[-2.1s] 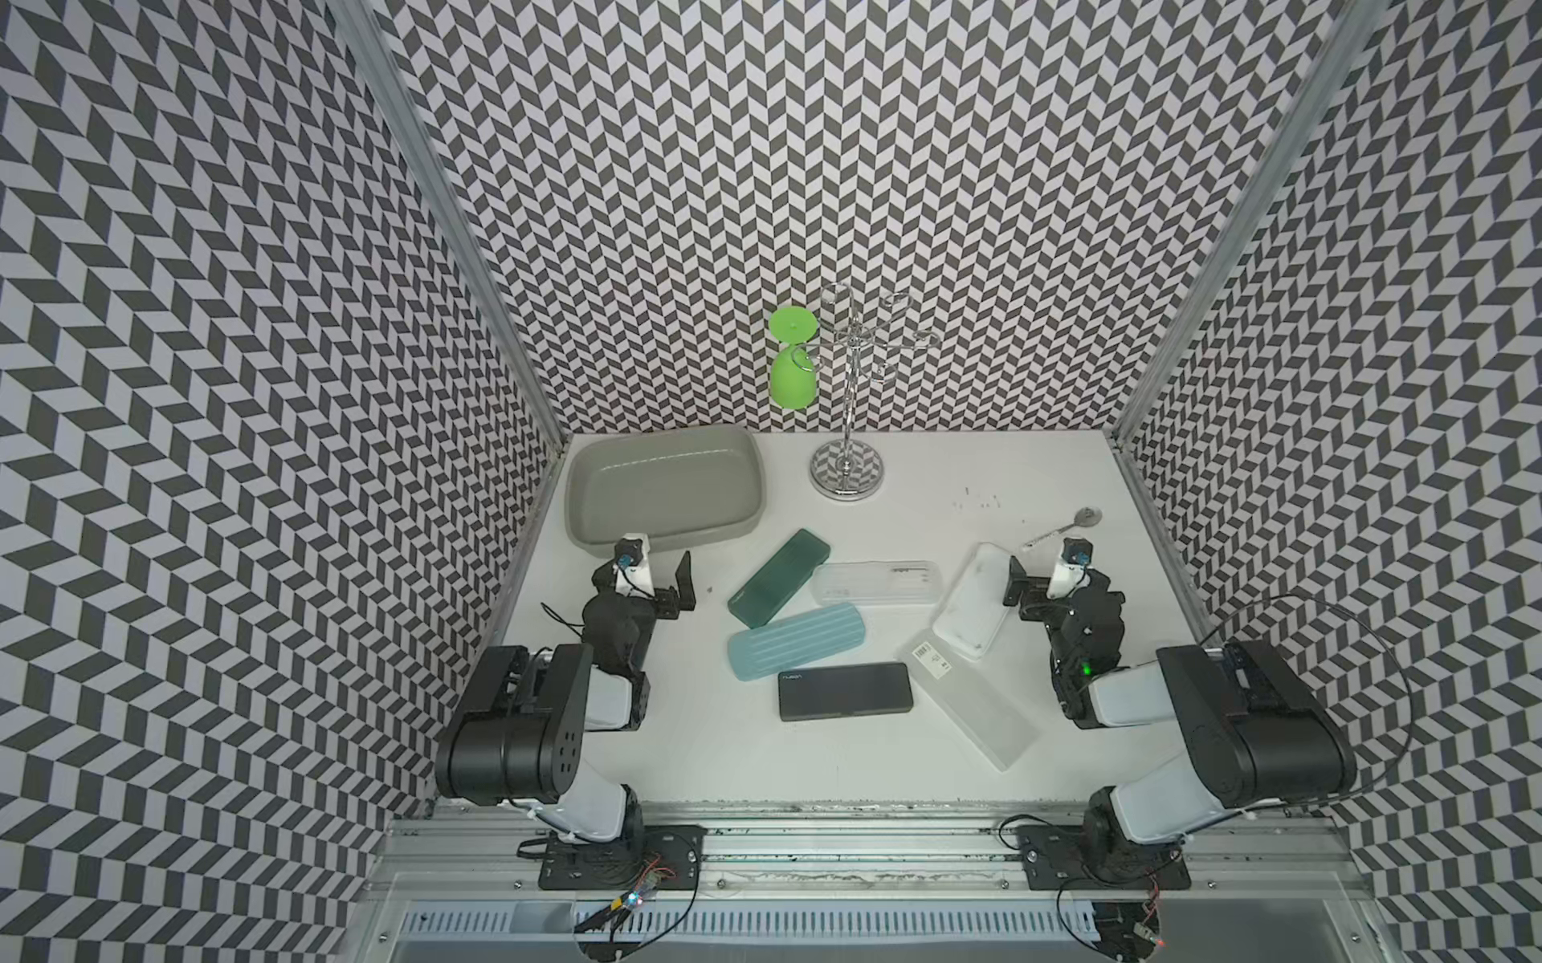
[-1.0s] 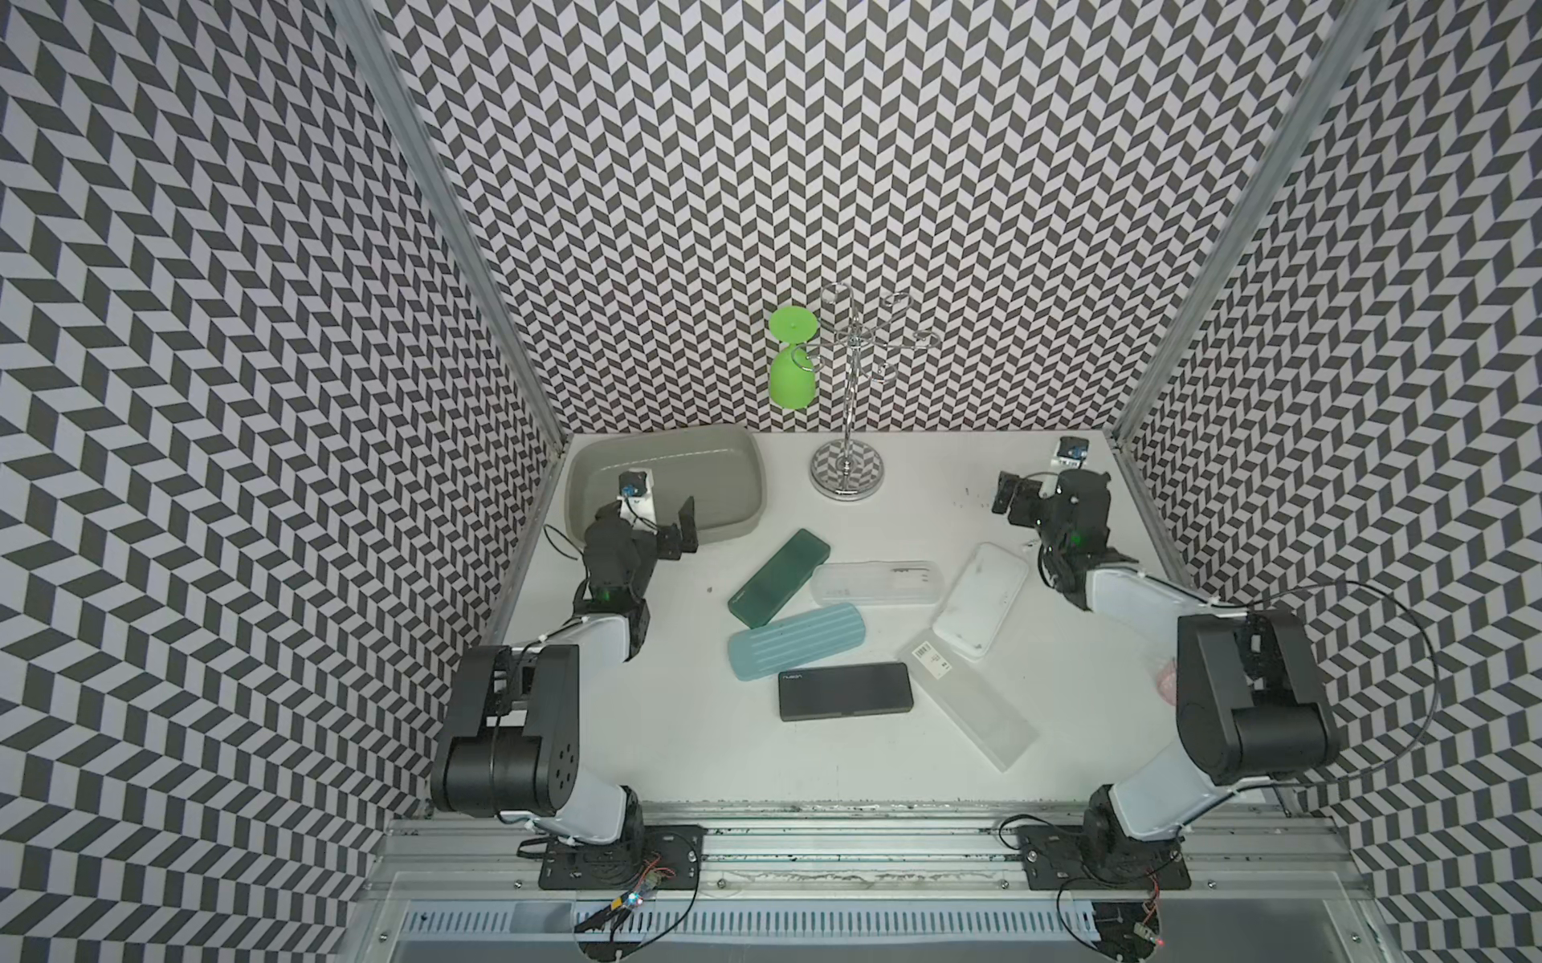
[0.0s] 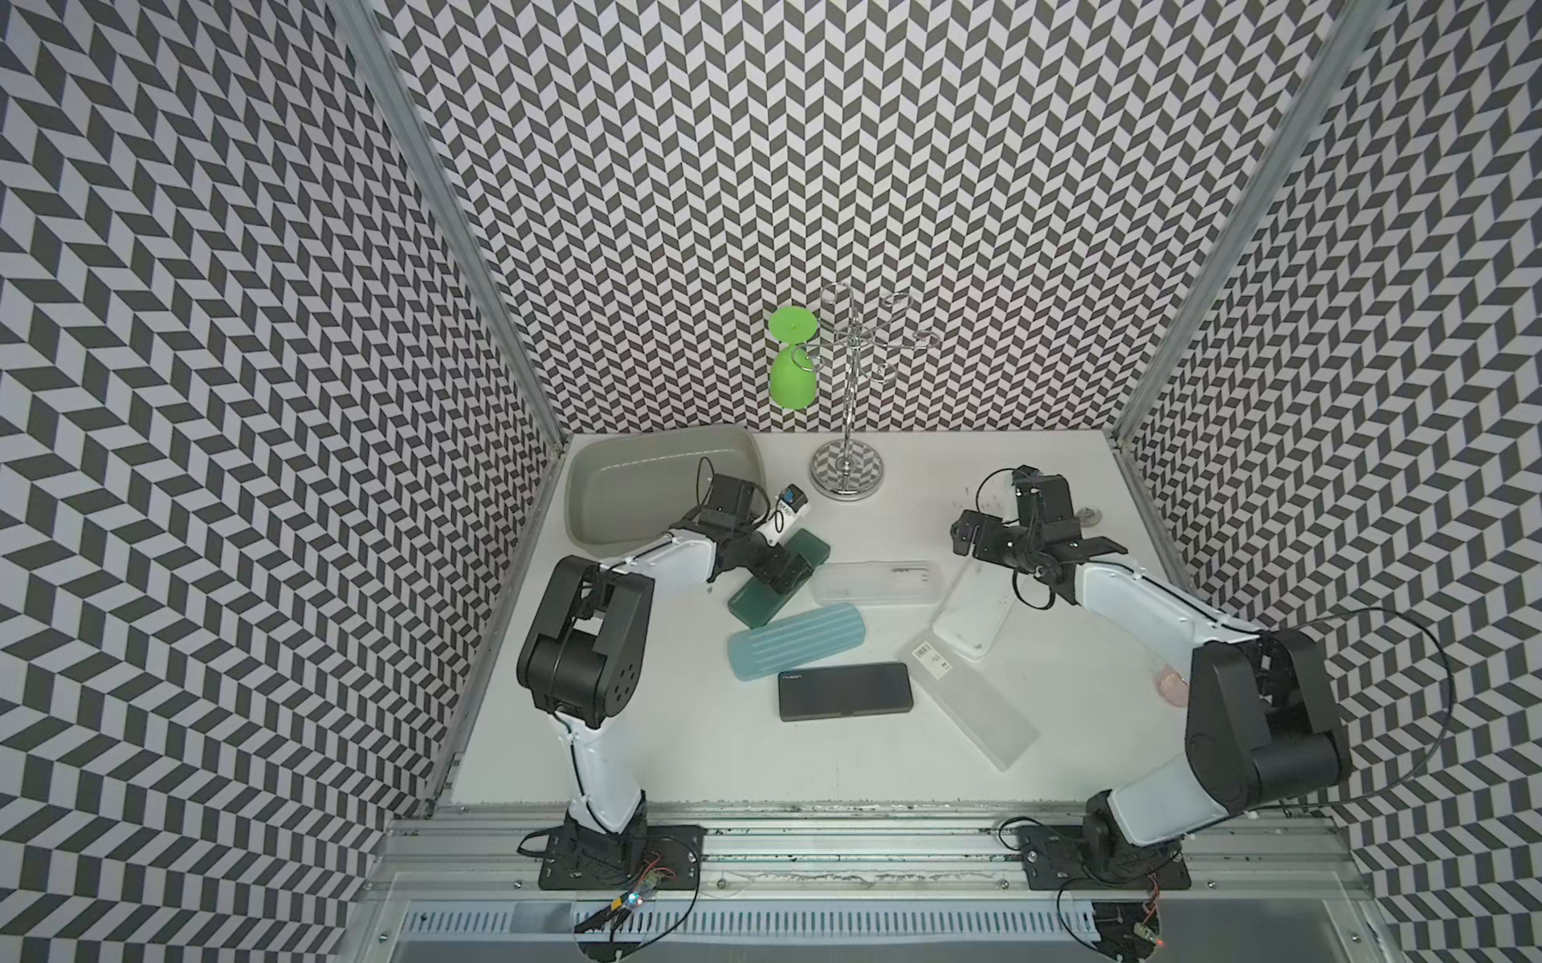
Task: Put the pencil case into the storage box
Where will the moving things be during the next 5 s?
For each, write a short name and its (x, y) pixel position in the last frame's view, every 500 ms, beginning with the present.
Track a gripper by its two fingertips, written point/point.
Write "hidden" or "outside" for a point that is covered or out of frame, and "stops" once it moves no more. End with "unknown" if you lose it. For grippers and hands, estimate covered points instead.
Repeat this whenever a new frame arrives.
dark green pencil case: (778, 578) (778, 578) (778, 579) (778, 582) (771, 577) (744, 524) (683, 495) (632, 499) (619, 501) stops
robot's left gripper: (777, 539)/(812, 571) (773, 560)/(808, 589) (780, 560)/(808, 580) (773, 566)/(808, 591) (772, 563)/(801, 582) (746, 509)/(782, 524) (649, 460)/(689, 461) (609, 478)/(647, 477) (579, 481)/(633, 477) (774, 435)/(821, 463) (862, 538)/(894, 578)
robot's right gripper: (952, 529)/(1004, 543) (952, 535)/(1005, 548) (952, 533)/(1005, 545) (950, 536)/(1004, 546) (950, 537)/(1003, 546) (949, 537)/(1002, 546) (946, 538)/(998, 547) (949, 577)/(1002, 587) (948, 578)/(1000, 587) (950, 574)/(1003, 583) (973, 562)/(1027, 577)

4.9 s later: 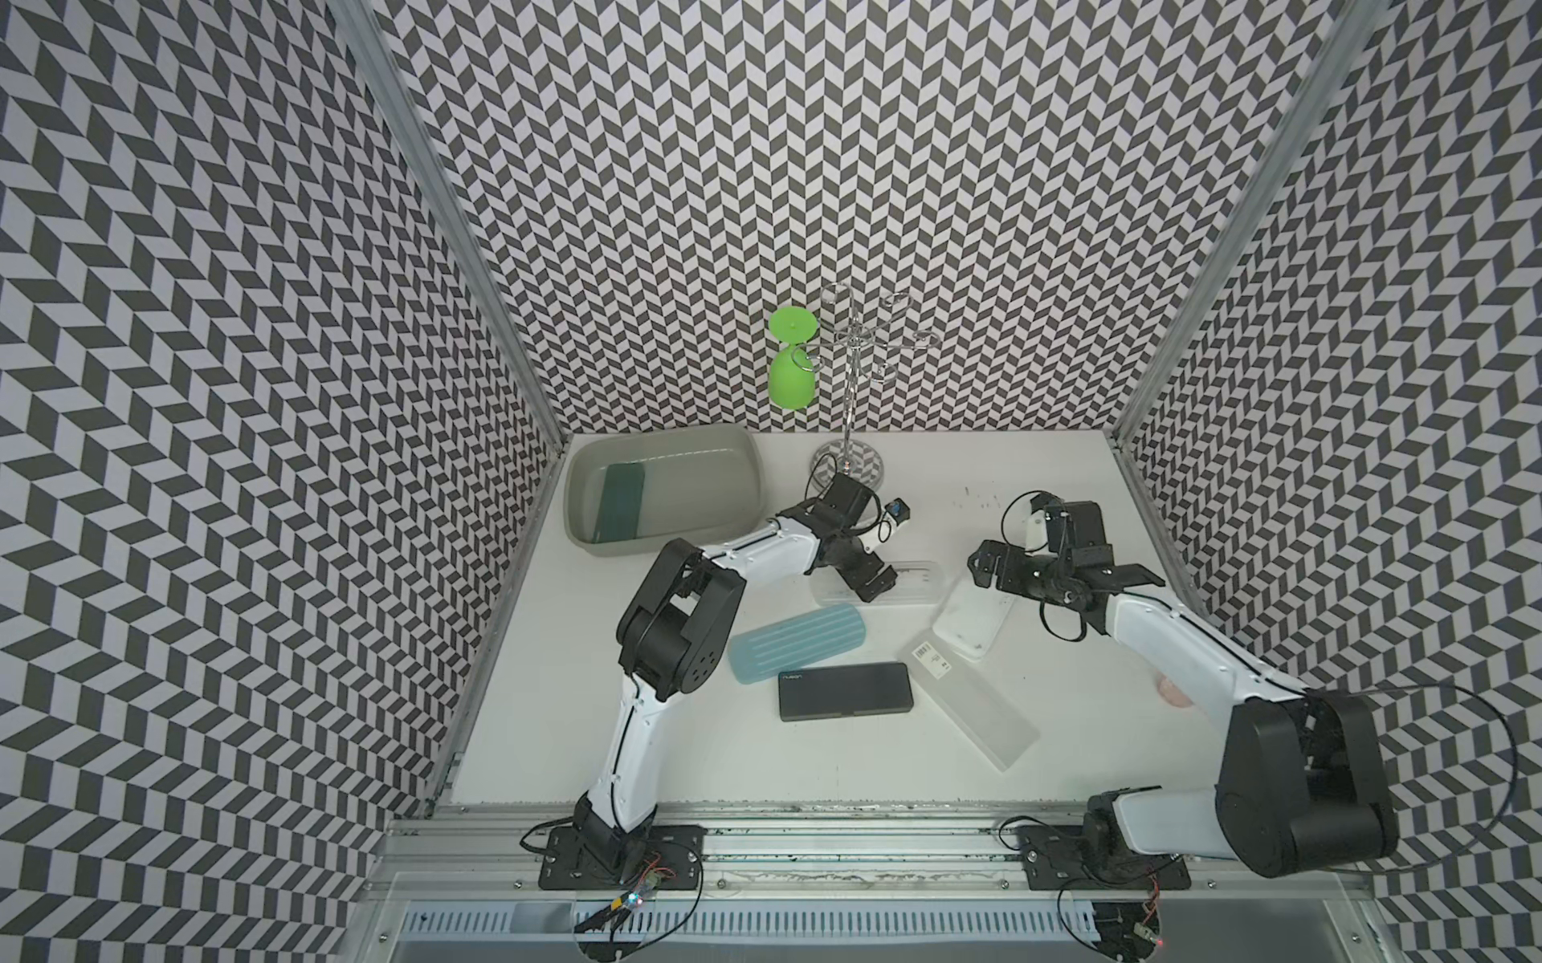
translucent pencil case: (875, 583) (875, 583) (875, 583) (875, 583) (874, 582) (873, 581) (859, 575) (826, 561) (741, 510) (684, 480) (670, 487)
robot's left gripper: (861, 545)/(893, 585) (869, 538)/(899, 581) (872, 539)/(894, 586) (871, 552)/(890, 600) (880, 563)/(899, 607) (881, 565)/(900, 600) (860, 548)/(885, 581) (817, 544)/(846, 574) (738, 504)/(776, 525) (645, 459)/(688, 460) (652, 472)/(691, 471)
robot's right gripper: (970, 561)/(1022, 575) (983, 568)/(1037, 585) (989, 579)/(1044, 596) (988, 580)/(1043, 598) (987, 581)/(1041, 598) (985, 571)/(1039, 588) (989, 559)/(1044, 576) (990, 559)/(1045, 577) (987, 566)/(1040, 585) stops

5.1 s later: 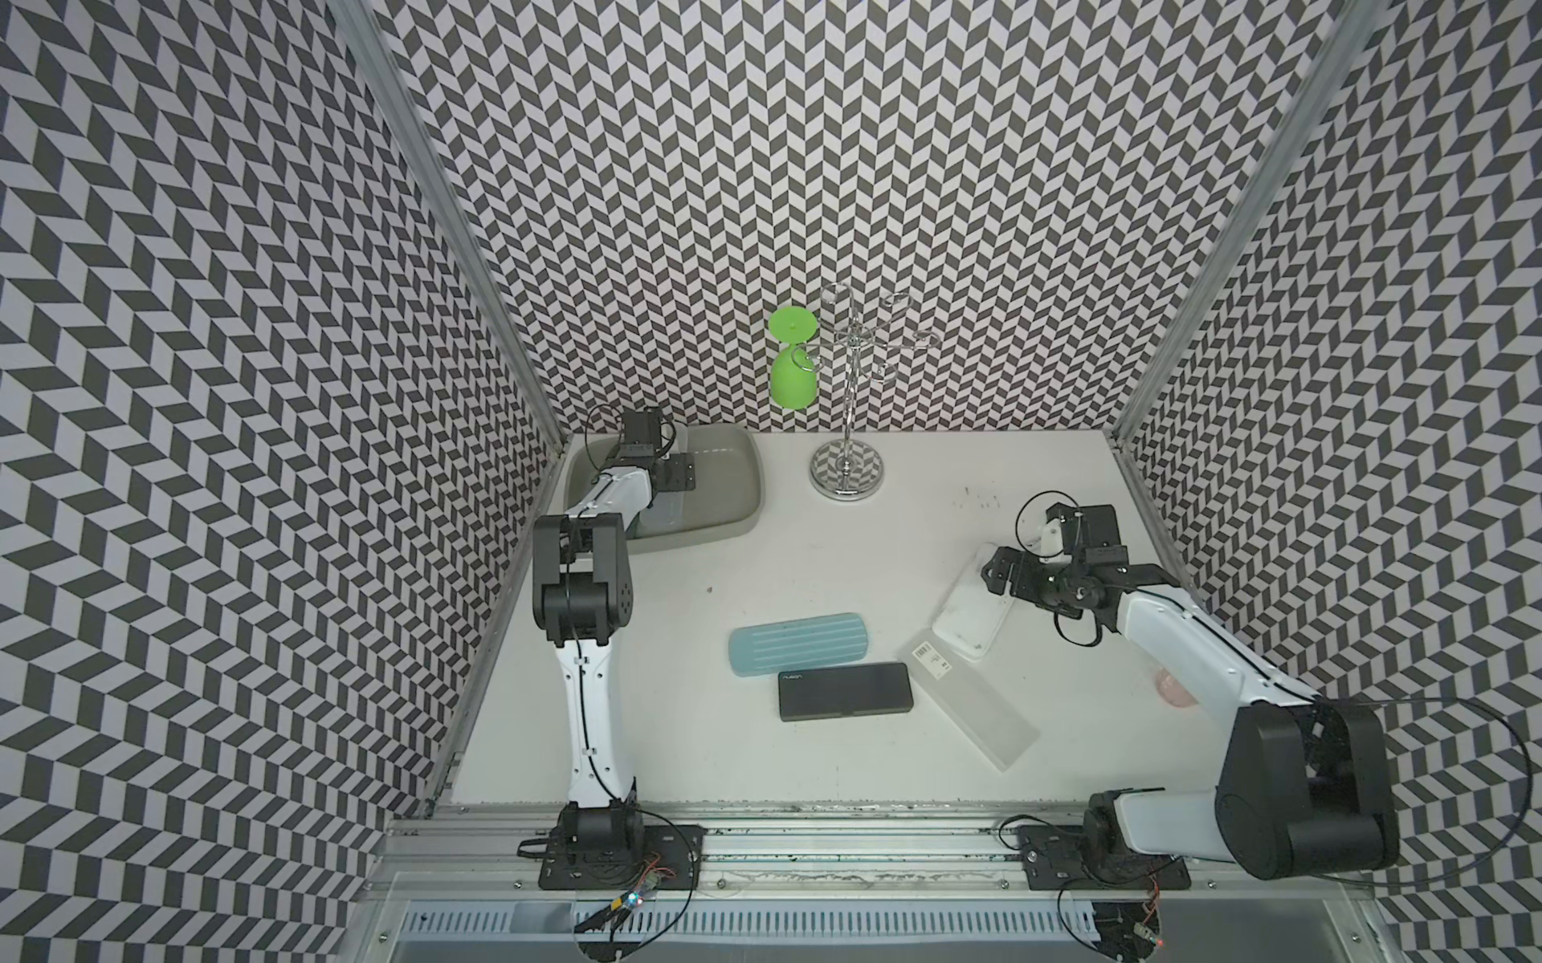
robot's left gripper: (643, 472)/(685, 470) (628, 479)/(678, 478) (645, 480)/(694, 479) (639, 489)/(688, 485) (638, 458)/(691, 457) (705, 479)/(754, 481) (687, 494)/(737, 494) (690, 468)/(745, 469) (715, 493)/(769, 496) (764, 508)/(819, 517) (802, 561)/(854, 588)
robot's right gripper: (983, 572)/(1036, 590) (983, 571)/(1036, 590) (987, 571)/(1040, 589) (991, 574)/(1045, 592) (991, 573)/(1045, 592) (992, 573)/(1046, 592) (994, 574)/(1049, 594) (995, 590)/(1049, 610) (993, 594)/(1047, 615) stops

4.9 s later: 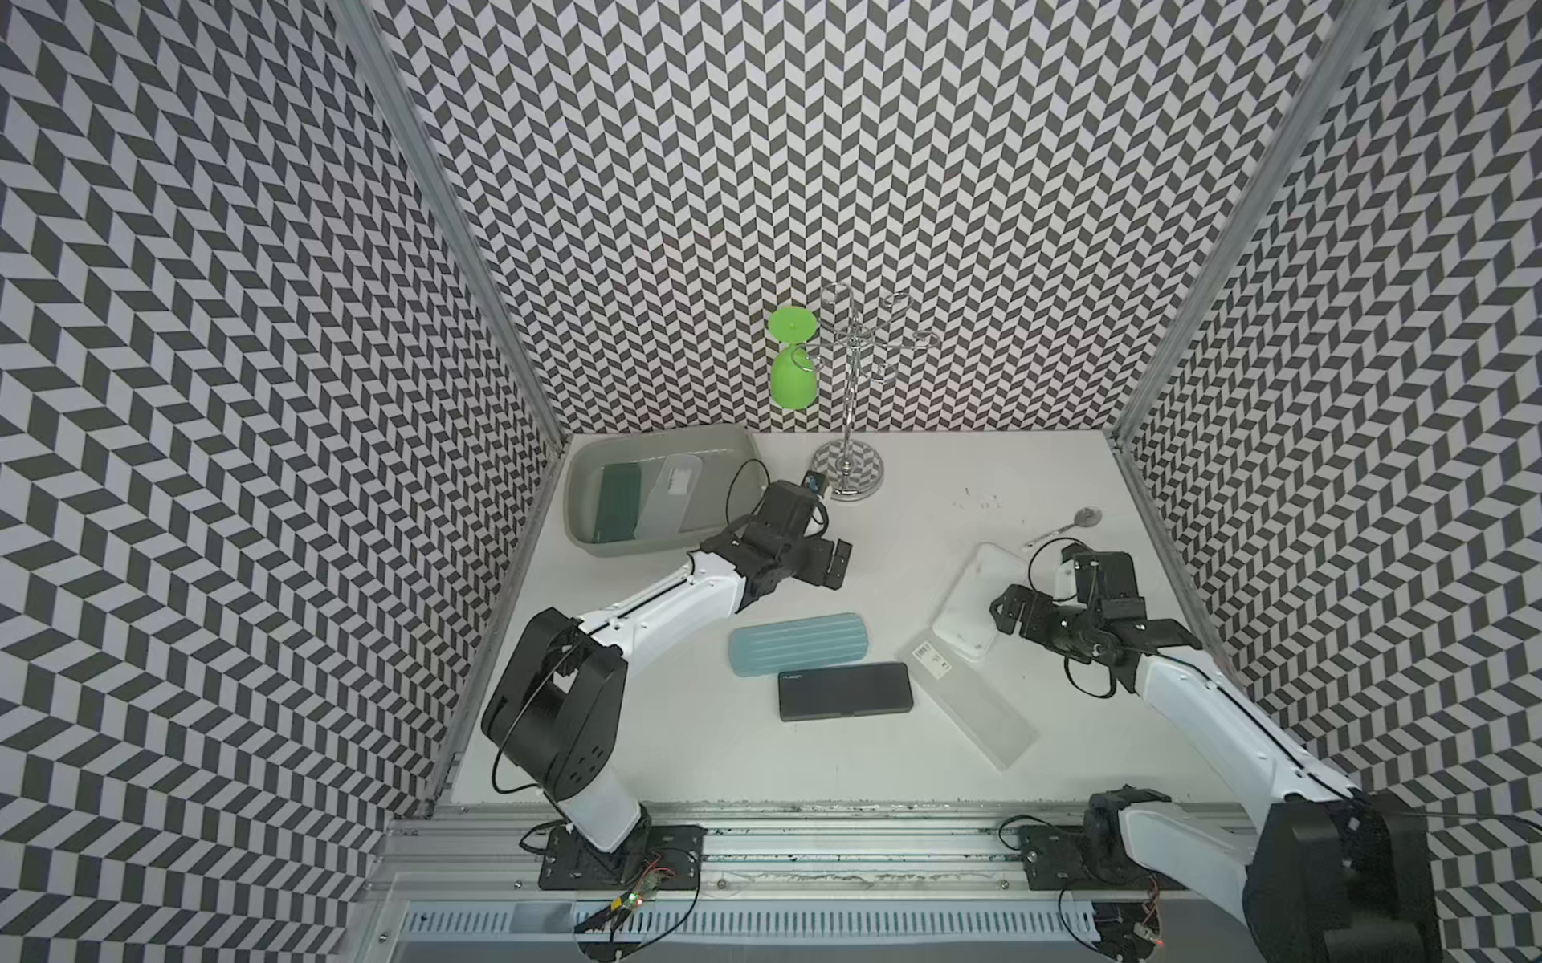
light blue ribbed pencil case: (798, 643) (798, 643) (798, 643) (800, 645) (805, 647) (810, 633) (805, 626) (802, 624) (800, 621) (781, 522) (732, 498)
robot's left gripper: (792, 537)/(846, 556) (808, 616)/(848, 662) (782, 622)/(810, 676) (789, 596)/(814, 649) (786, 606)/(811, 661) (792, 603)/(817, 655) (799, 588)/(824, 640) (802, 593)/(826, 641) (803, 595)/(825, 631) (771, 497)/(805, 524) (691, 427)/(733, 437)

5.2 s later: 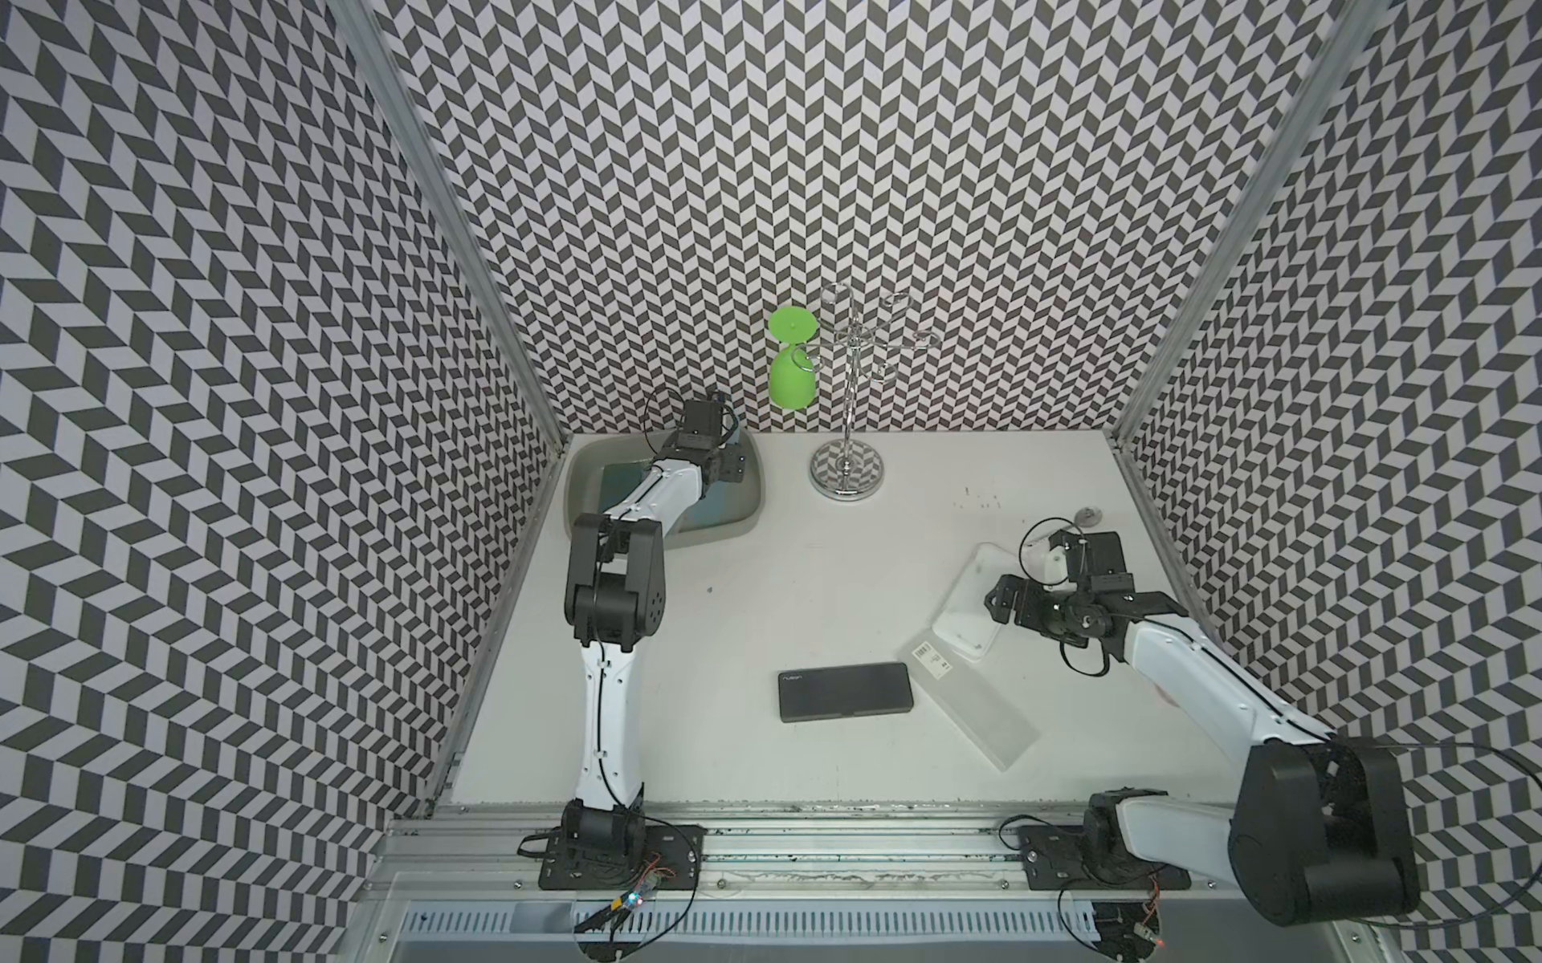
dark green pencil case: (619, 501) (619, 501) (619, 501) (619, 501) (619, 501) (619, 501) (619, 501) (622, 502) (628, 504) (643, 513) (689, 552)
translucent pencil case: (667, 494) (664, 495) (660, 496) (660, 496) (660, 496) (660, 496) (660, 496) (664, 497) (672, 499) (689, 508) (735, 544)
light blue ribbed pencil case: (713, 489) (711, 490) (703, 491) (701, 491) (701, 491) (701, 491) (701, 491) (705, 492) (713, 496) (730, 505) (780, 538)
grey storage box: (665, 489) (665, 489) (665, 489) (665, 489) (665, 489) (665, 489) (665, 489) (669, 490) (677, 493) (694, 503) (741, 537)
robot's left gripper: (694, 451)/(734, 456) (689, 465)/(734, 465) (669, 487)/(719, 487) (589, 431)/(648, 419) (546, 496)/(601, 476) (565, 512)/(615, 492) (572, 515)/(622, 496) (576, 512)/(625, 492) (577, 509)/(626, 489) (585, 495)/(634, 477) (635, 491)/(687, 477)
robot's right gripper: (986, 600)/(1040, 618) (987, 596)/(1041, 614) (987, 593)/(1041, 611) (964, 551)/(1015, 567) (833, 492)/(876, 496) (755, 496)/(794, 498) (747, 501)/(784, 508) (750, 493)/(781, 501) (742, 503)/(765, 510) (782, 522)/(801, 527) (868, 581)/(888, 585)

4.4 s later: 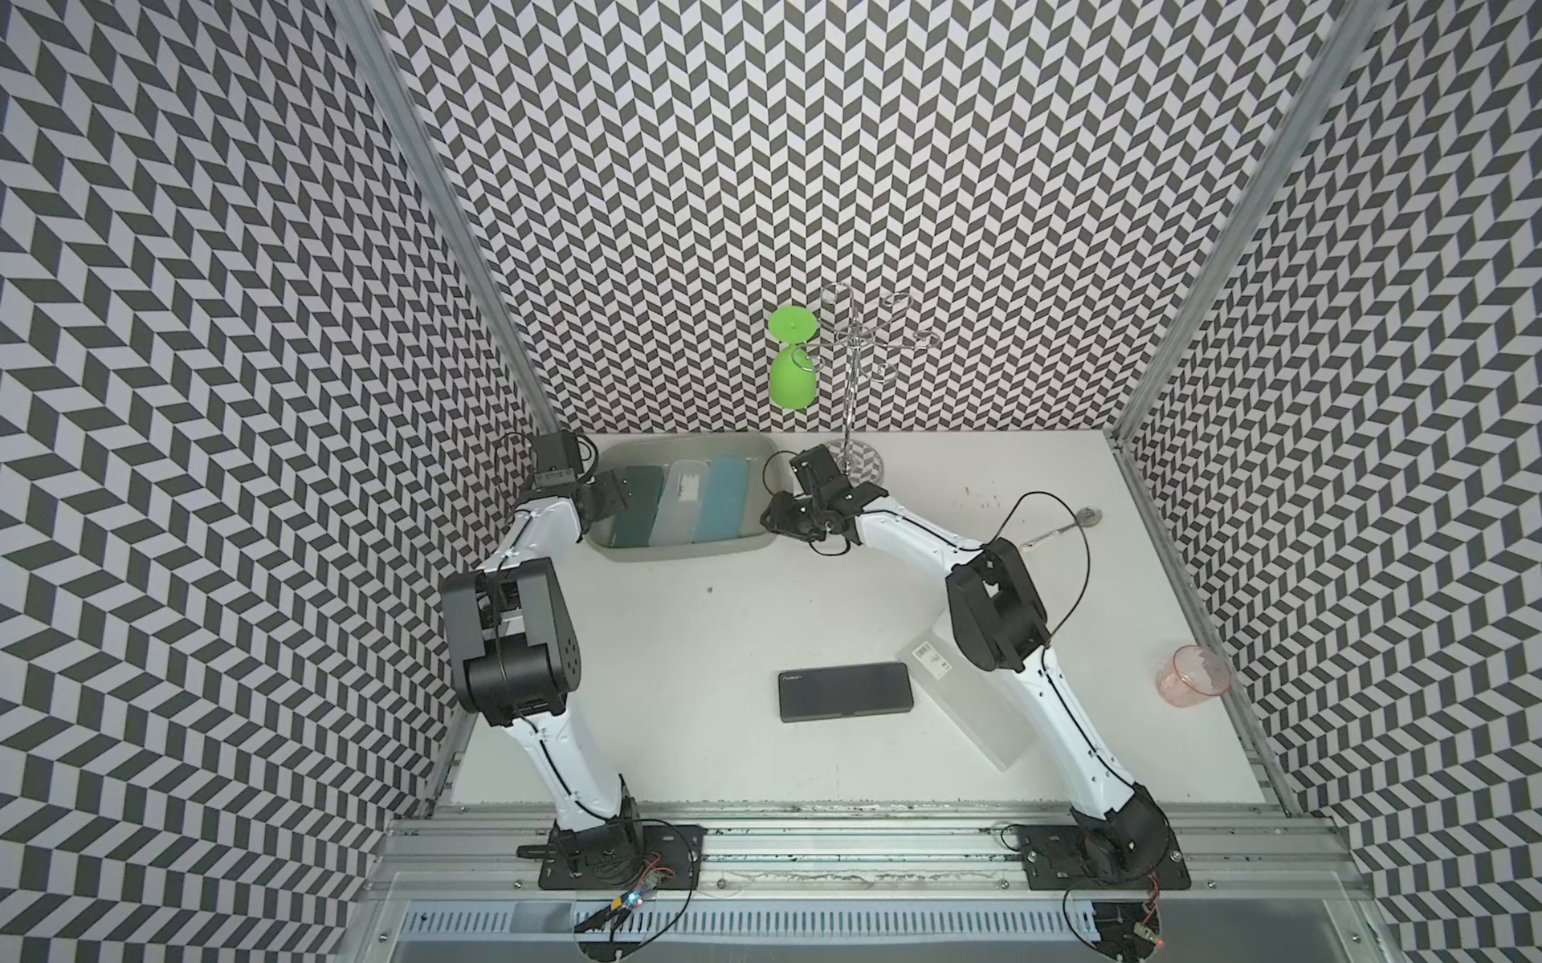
dark green pencil case: (634, 506) (680, 544) (726, 582) stops
translucent pencil case: (679, 501) (725, 537) (771, 573) stops
light blue ribbed pencil case: (720, 498) (770, 531) (819, 564) stops
black pencil case: (843, 691) (843, 691) (843, 691) (843, 691) (843, 691) (846, 694) (843, 671) (837, 610) (831, 549) (783, 541) (750, 554)
grey storage box: (684, 496) (731, 530) (778, 564) stops
robot's left gripper: (582, 507)/(629, 488) (634, 475)/(687, 462) (661, 506)/(714, 496) (815, 534)/(857, 575) (855, 647)/(864, 712) (851, 669)/(853, 734) (851, 678)/(854, 731) (857, 655)/(863, 703) (860, 551)/(882, 596) (748, 509)/(792, 524) (720, 556)/(765, 560)
robot's right gripper: (766, 516)/(785, 522) (859, 564)/(879, 568) (868, 597)/(904, 603) (963, 575)/(1018, 596) (976, 610)/(1031, 634) stops

